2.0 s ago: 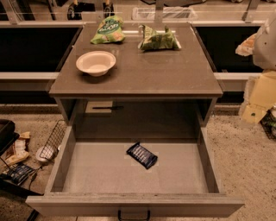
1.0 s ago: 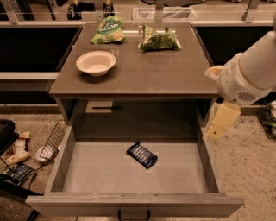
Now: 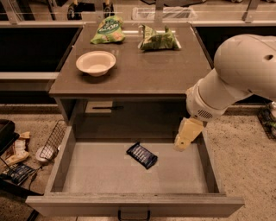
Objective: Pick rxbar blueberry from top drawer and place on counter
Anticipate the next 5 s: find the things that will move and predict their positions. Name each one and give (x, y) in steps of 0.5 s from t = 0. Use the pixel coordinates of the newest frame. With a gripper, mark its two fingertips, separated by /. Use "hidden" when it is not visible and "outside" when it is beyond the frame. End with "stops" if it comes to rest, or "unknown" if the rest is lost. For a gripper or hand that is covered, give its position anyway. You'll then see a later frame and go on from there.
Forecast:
dark blue rxbar blueberry bar: (142, 155) (142, 155) (142, 155) (142, 155) (142, 155) (142, 155) (142, 156) (141, 160) (139, 164) (142, 157) (147, 130)
robot gripper with yellow fingers: (177, 150)/(186, 92) (161, 163)/(171, 111) (148, 168)/(159, 123) (140, 169)/(152, 129) (135, 174)/(149, 134) (127, 175)/(145, 139) (124, 175)/(141, 144) (126, 171)/(138, 150) (129, 167)/(135, 157) (131, 158)/(136, 149) (134, 131)/(140, 121)

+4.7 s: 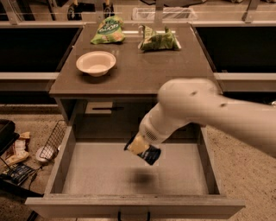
dark blue rxbar blueberry bar: (143, 150) (149, 120) (142, 87) (132, 53) (129, 18) (141, 41) (149, 73) (148, 75) (150, 74) (149, 76) (148, 76)
robot gripper with yellow fingers: (131, 151)/(136, 142) (136, 122)/(141, 111) (127, 90)/(132, 78) (117, 54)/(121, 43) (115, 16)/(119, 6) (128, 38)/(132, 30) (139, 71)/(143, 63) (138, 72)/(142, 65) (140, 72)/(143, 63) (134, 76)/(146, 54) (137, 66)/(151, 39)

